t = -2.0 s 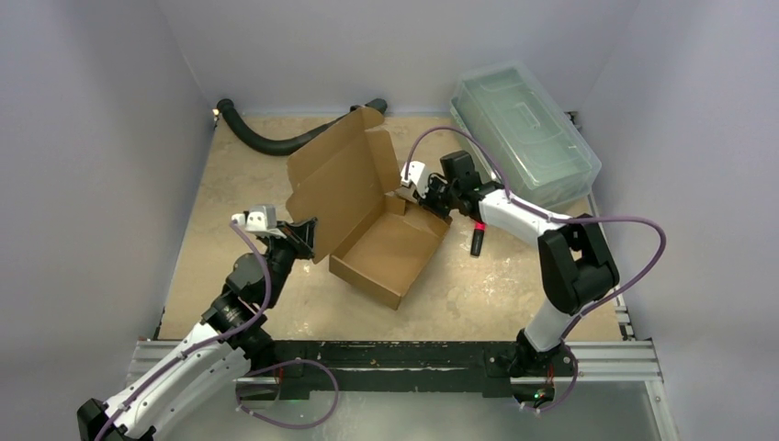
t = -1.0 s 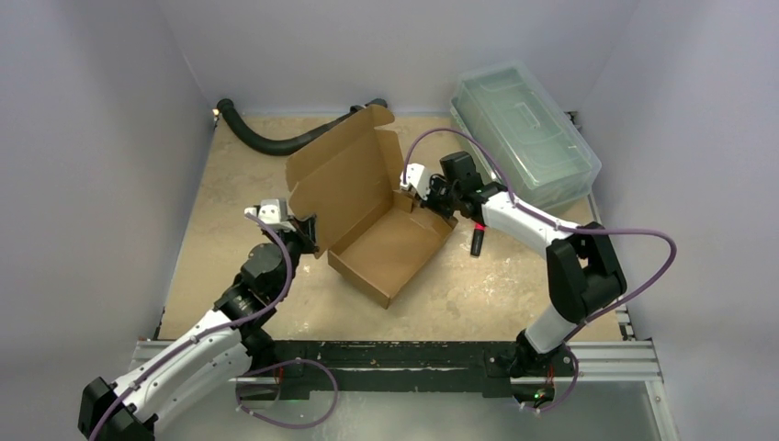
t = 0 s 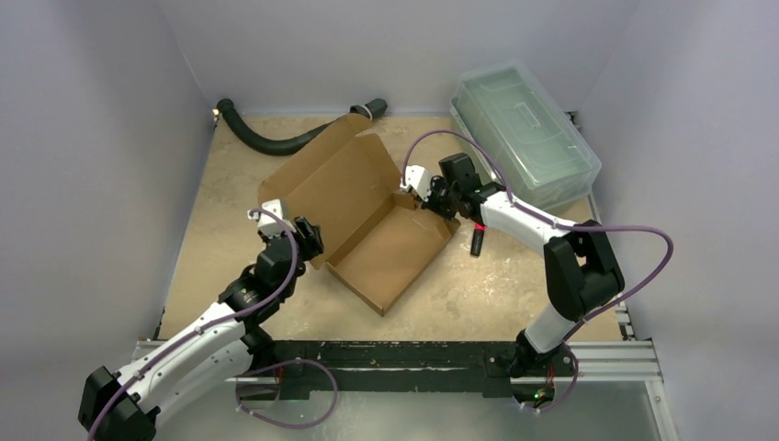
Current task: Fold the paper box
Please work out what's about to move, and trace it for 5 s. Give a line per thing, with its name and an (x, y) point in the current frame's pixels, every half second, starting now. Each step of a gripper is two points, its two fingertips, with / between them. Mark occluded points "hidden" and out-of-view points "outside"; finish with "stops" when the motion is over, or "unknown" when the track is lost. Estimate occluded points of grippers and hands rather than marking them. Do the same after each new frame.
brown cardboard box: (359, 213) (363, 223) (366, 229) (365, 230) (363, 230) (362, 230) (362, 230) (359, 229) (355, 222) (352, 214) (350, 208)
robot's left gripper: (296, 230)/(316, 225) (285, 221)/(317, 213) (281, 229)/(311, 214) (296, 253)/(323, 238) (292, 261)/(315, 240) (279, 259)/(299, 233) (286, 269)/(300, 244) (292, 247)/(293, 245) (289, 233)/(290, 232) (290, 220)/(290, 219) (292, 211)/(293, 210)
robot's right gripper: (433, 206)/(433, 206) (434, 206)/(434, 206) (434, 206)/(434, 206) (432, 206)/(432, 206) (431, 205)/(431, 205) (430, 206)/(430, 206) (430, 206)/(430, 206) (430, 206)/(430, 206) (428, 202)/(428, 202) (421, 206)/(421, 206) (414, 214)/(414, 214)

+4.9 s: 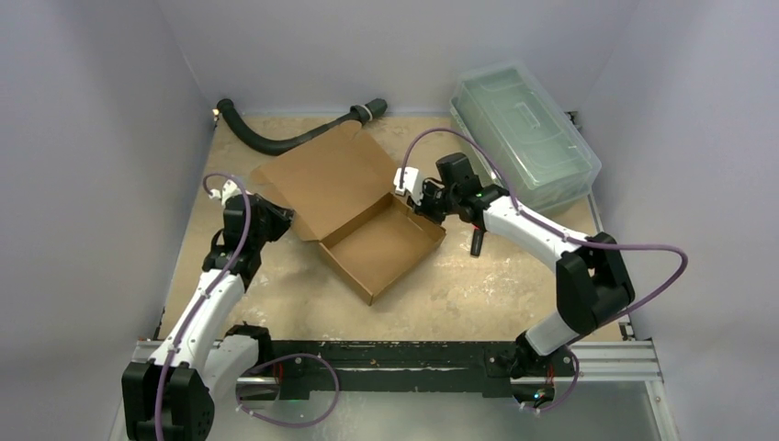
brown cardboard box: (351, 208) (349, 204) (353, 201) (359, 202) (362, 202) (363, 202) (364, 201) (364, 199) (361, 202) (362, 202) (369, 194)
robot's left gripper: (292, 212)/(292, 211) (289, 205)/(290, 204) (300, 196)/(300, 195) (301, 195)/(302, 195) (304, 194)/(305, 194) (303, 194)/(304, 194) (303, 195)/(304, 195) (306, 184)/(307, 184) (299, 189)/(300, 189) (303, 184)/(304, 183) (318, 171)/(319, 171)
robot's right gripper: (415, 212)/(415, 212) (411, 223)/(411, 223) (407, 231)/(407, 230) (412, 228)/(413, 224) (422, 216)/(429, 204) (431, 214)/(438, 206) (433, 213)/(433, 213) (425, 205)/(425, 205) (425, 208)/(425, 208) (418, 210)/(418, 210) (411, 212)/(411, 212)

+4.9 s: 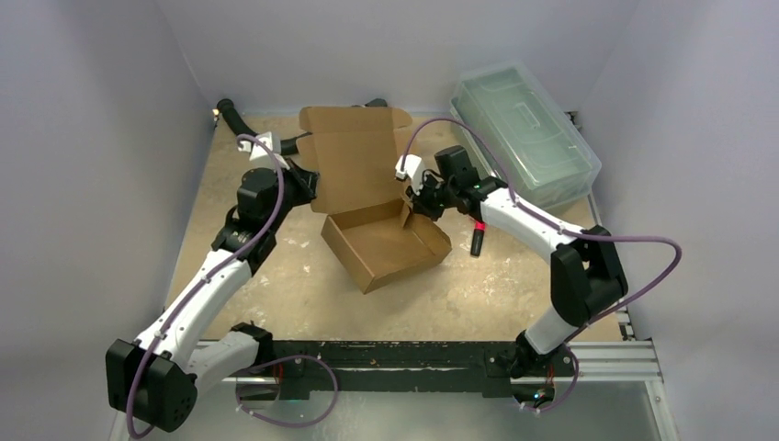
robot's left gripper: (316, 173)/(317, 173) (315, 179)/(316, 179) (316, 179)/(318, 179) (318, 180)/(319, 180) (318, 179)/(319, 179) (319, 180)/(320, 180) (319, 179)/(320, 179) (318, 181)/(319, 181) (317, 181)/(318, 181) (324, 205)/(324, 206) (327, 208)/(328, 209)
robot's right gripper: (413, 210)/(413, 210) (406, 222)/(406, 221) (408, 227)/(411, 221) (406, 239)/(411, 229) (411, 232)/(411, 232) (417, 227)/(418, 225) (418, 220)/(423, 212) (416, 234)/(421, 226) (428, 207)/(428, 207) (434, 209)/(434, 209) (432, 221)/(436, 215)

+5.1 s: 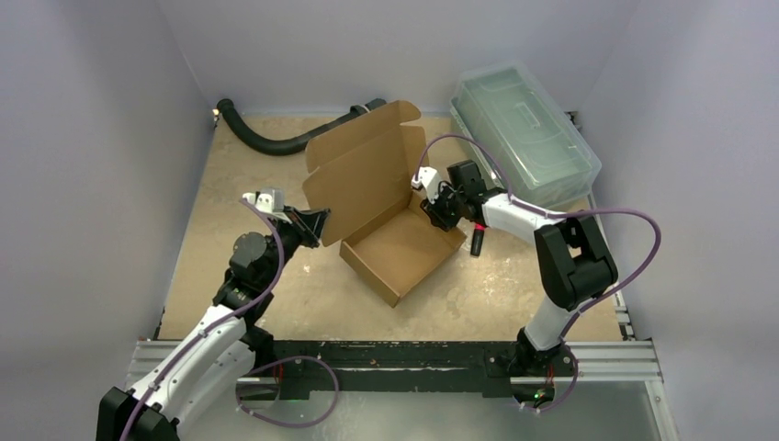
brown cardboard box: (381, 201) (381, 201) (385, 192) (390, 192) (392, 196) (392, 199) (395, 202) (396, 203) (394, 206) (383, 211) (380, 205)
robot's left gripper: (327, 208)/(328, 208) (328, 208)/(329, 209) (331, 197)/(332, 198) (339, 202)/(340, 203) (343, 205)/(344, 205) (342, 205)/(343, 205) (345, 209)/(346, 210) (344, 211)/(345, 212) (339, 211)/(347, 214) (325, 211)/(345, 211) (327, 205)/(339, 204)
robot's right gripper: (432, 223)/(437, 214) (434, 219)/(434, 219) (437, 205)/(440, 201) (435, 214)/(442, 205) (432, 214)/(436, 209) (425, 214)/(438, 194) (443, 219)/(455, 195) (444, 231)/(453, 211) (449, 219)/(449, 219) (446, 213)/(446, 213) (443, 212)/(443, 212)

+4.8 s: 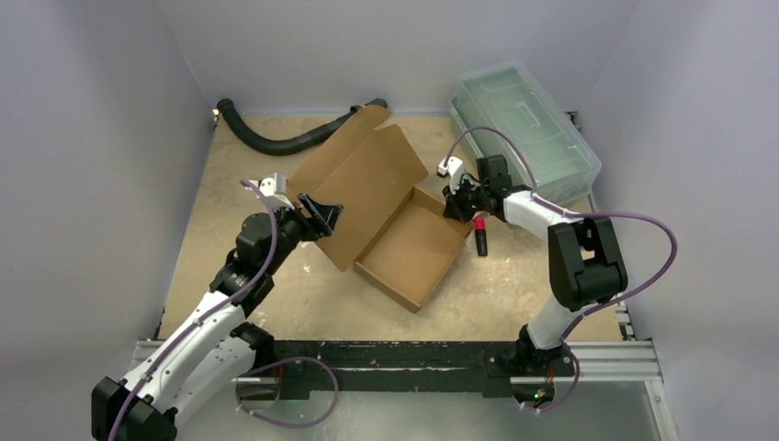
brown cardboard box: (379, 208) (382, 200) (382, 197) (377, 198) (386, 206) (400, 217) (411, 224) (411, 218) (408, 220) (394, 214) (371, 188)
robot's left gripper: (322, 208)/(340, 205) (329, 197)/(339, 197) (329, 183)/(340, 187) (316, 190)/(327, 196) (327, 194)/(337, 200) (347, 205)/(355, 210) (359, 194)/(366, 200) (345, 182)/(368, 195) (301, 229)/(326, 242) (308, 224)/(333, 227) (295, 224)/(321, 228)
robot's right gripper: (443, 213)/(443, 213) (444, 211)/(444, 211) (435, 218)/(444, 203) (453, 218)/(461, 187) (457, 214)/(465, 182) (467, 207)/(478, 171) (468, 190)/(475, 174) (477, 177)/(477, 177) (478, 178)/(478, 178) (450, 166)/(450, 166) (421, 140)/(439, 127)

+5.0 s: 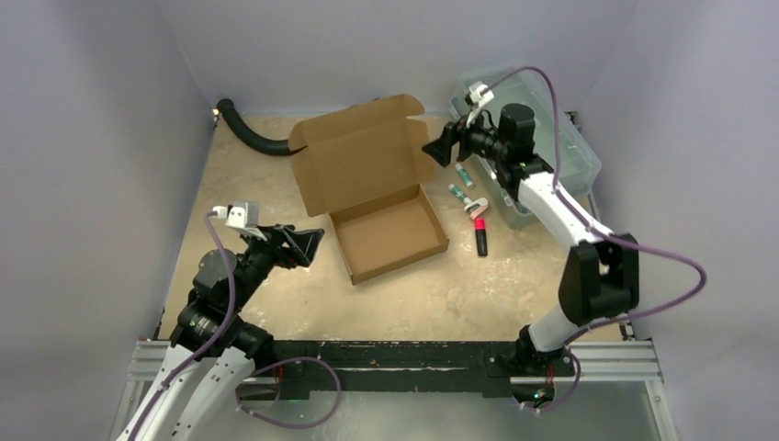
brown cardboard box: (370, 186) (374, 203) stops
black highlighter with pink cap: (481, 238) (481, 238) (481, 238) (481, 238) (481, 238) (481, 238) (482, 238) (480, 234) (465, 223) (426, 223) (399, 241)
robot's left gripper: (295, 224)/(322, 228) (322, 208)/(349, 219) (313, 209)/(342, 221) (310, 208)/(339, 220) (310, 208)/(339, 220) (309, 208)/(339, 220) stops
robot's right gripper: (423, 146)/(442, 131) (447, 213)/(469, 187) (463, 233)/(486, 212) (472, 234)/(485, 224) (475, 236)/(486, 229) (475, 236)/(484, 230) (475, 237)/(484, 231) (477, 230)/(481, 227) (466, 226)/(469, 221) (408, 216)/(409, 210) (397, 227)/(404, 205)

